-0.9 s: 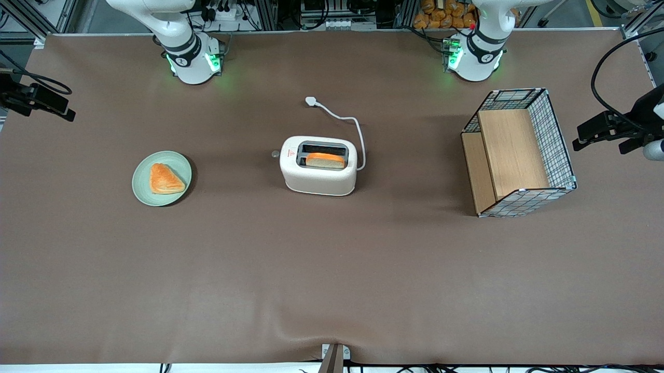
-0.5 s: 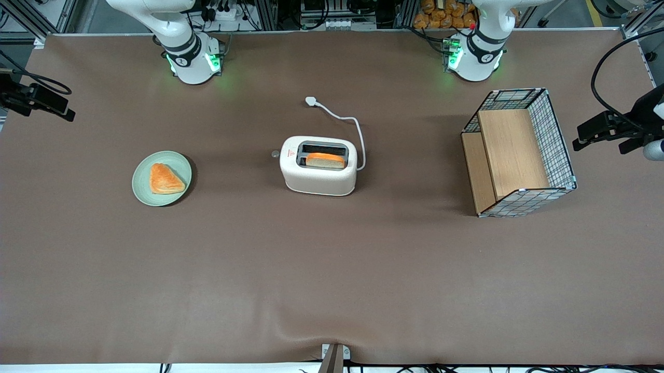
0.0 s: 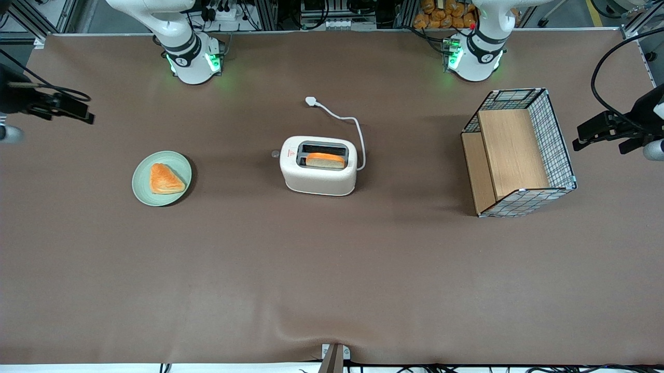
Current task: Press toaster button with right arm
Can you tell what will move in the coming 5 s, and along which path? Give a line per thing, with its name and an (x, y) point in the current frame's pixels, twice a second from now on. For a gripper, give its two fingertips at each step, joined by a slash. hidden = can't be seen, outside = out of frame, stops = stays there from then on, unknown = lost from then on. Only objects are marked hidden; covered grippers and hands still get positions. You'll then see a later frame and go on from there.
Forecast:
gripper: (56, 116)/(94, 120) (124, 125)/(156, 122) (169, 137)/(195, 134) (215, 143)/(236, 141) (243, 150)/(246, 150) (262, 152)/(263, 152) (270, 151)/(271, 151) (273, 150)/(275, 150) (274, 153)/(276, 153) (276, 159)/(278, 159) (276, 159)/(278, 159)

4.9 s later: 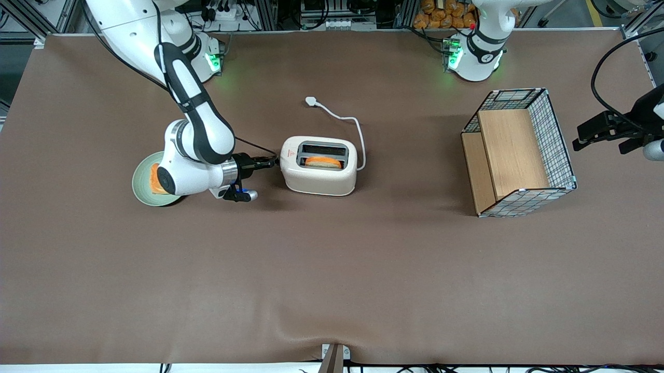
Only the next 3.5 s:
gripper: (276, 159)/(278, 159) (266, 162)/(268, 162) (202, 171)/(215, 170) (128, 169)/(154, 166) (77, 160)/(111, 157) (56, 133)/(94, 132) (48, 118)/(87, 119) (39, 115)/(80, 116)

